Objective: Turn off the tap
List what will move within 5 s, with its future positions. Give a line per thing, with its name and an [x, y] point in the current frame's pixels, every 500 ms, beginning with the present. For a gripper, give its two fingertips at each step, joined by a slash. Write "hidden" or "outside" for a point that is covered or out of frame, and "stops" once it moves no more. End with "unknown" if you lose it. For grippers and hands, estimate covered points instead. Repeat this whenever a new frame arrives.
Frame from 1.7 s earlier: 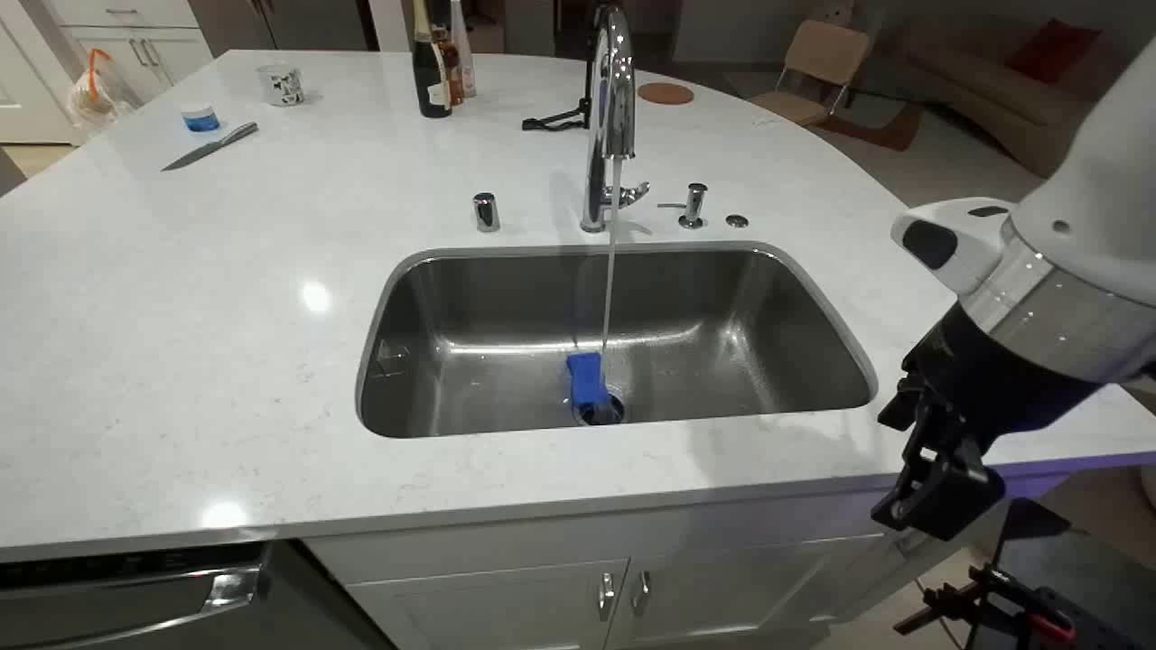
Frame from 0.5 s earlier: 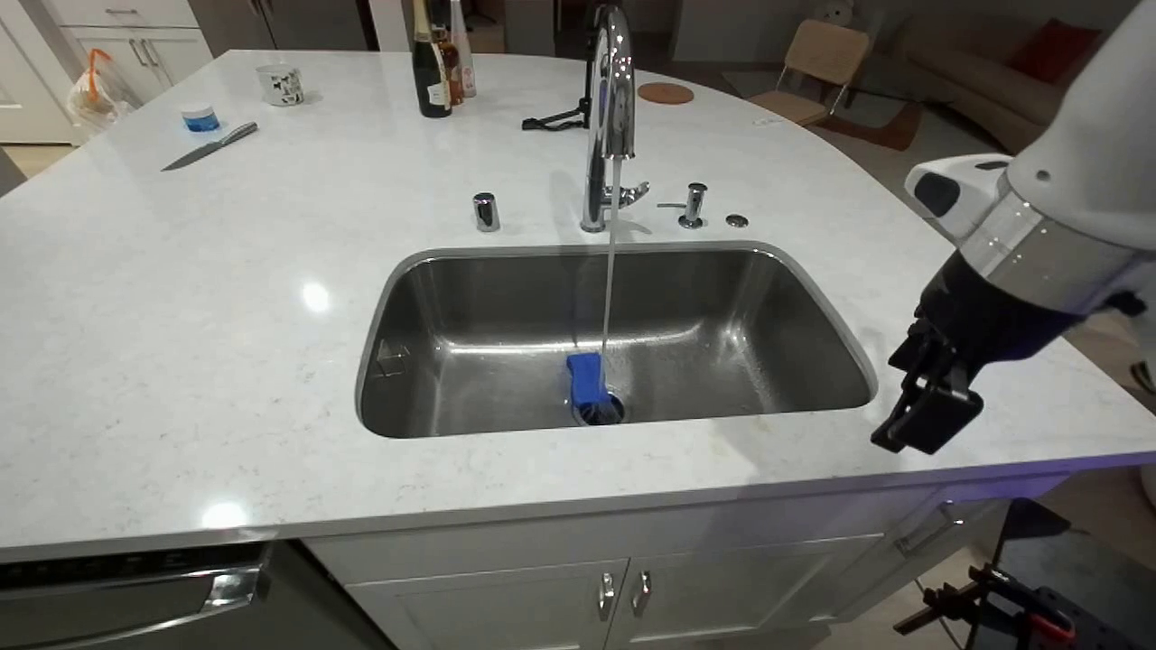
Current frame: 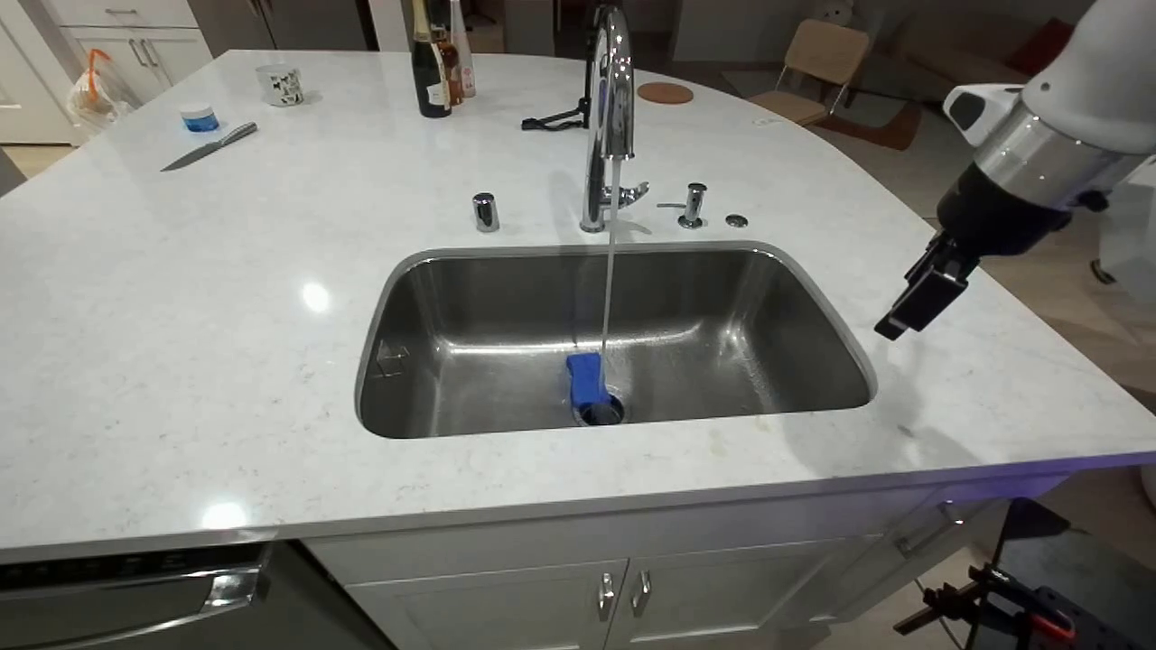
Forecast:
gripper: [910, 282]/[884, 331] [867, 229]/[843, 271] [855, 213]/[828, 253] [843, 215]/[812, 252] [798, 204]/[766, 237] [766, 196]/[740, 230] [752, 184]/[735, 214] [721, 172]/[709, 200] [696, 179]/[688, 208] [696, 177]/[685, 205] [682, 177]/[669, 199]

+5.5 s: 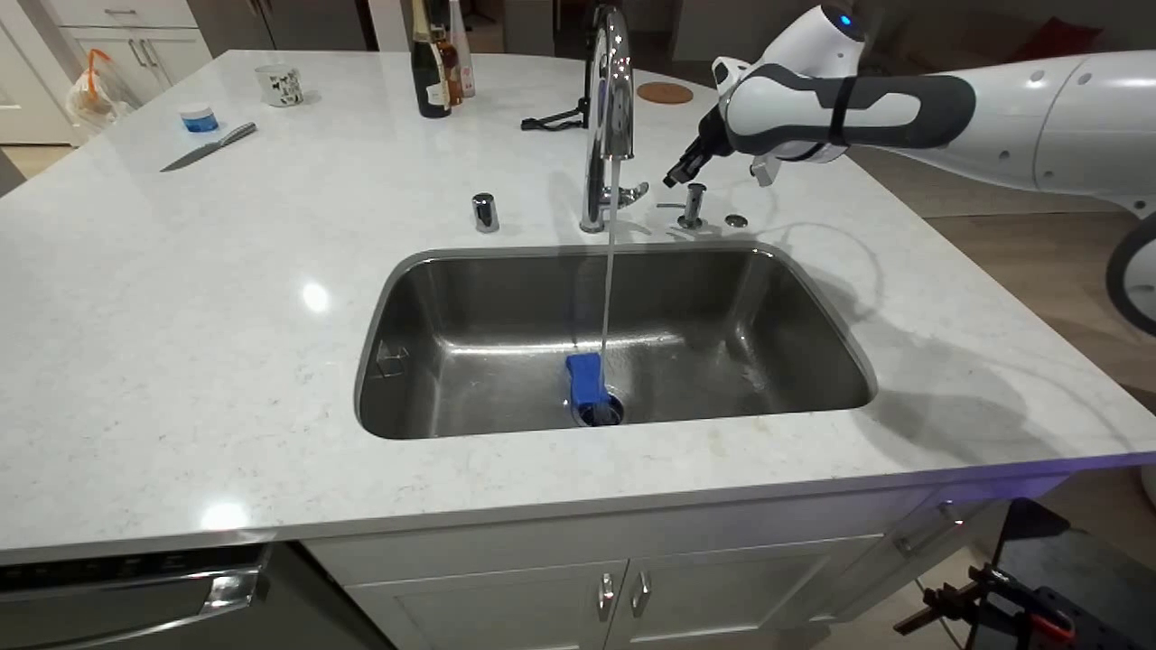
gripper: [672, 176]/[668, 183] [664, 184]/[664, 185] [652, 189]/[651, 190] [649, 190]/[649, 190] [643, 188]/[643, 189] [639, 186]/[639, 187] [628, 174]/[627, 174] [612, 186]/[612, 186] [622, 166]/[621, 167] [652, 148]/[651, 148] [669, 161]/[669, 162]

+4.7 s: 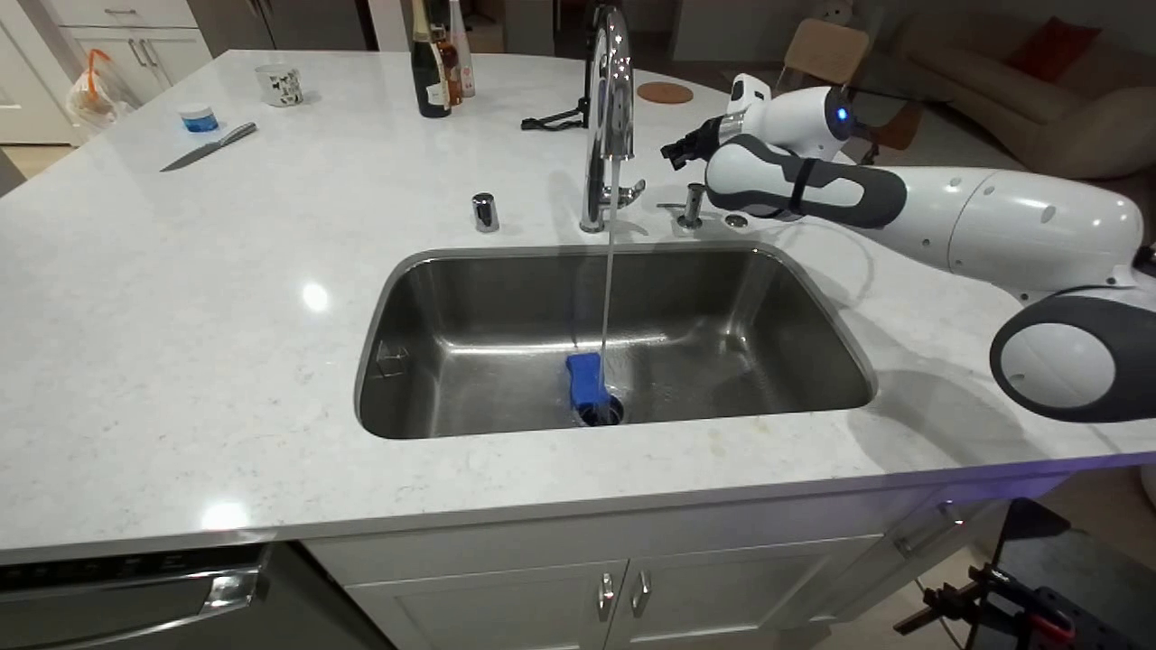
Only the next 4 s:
gripper: [665, 151]/[664, 151] [661, 167]/[661, 167] [637, 179]/[637, 180] [634, 182]/[634, 183] [641, 186]/[641, 186] [665, 161]/[665, 161] [687, 168]/[687, 168] [703, 184]/[703, 185] [714, 188]/[710, 192]

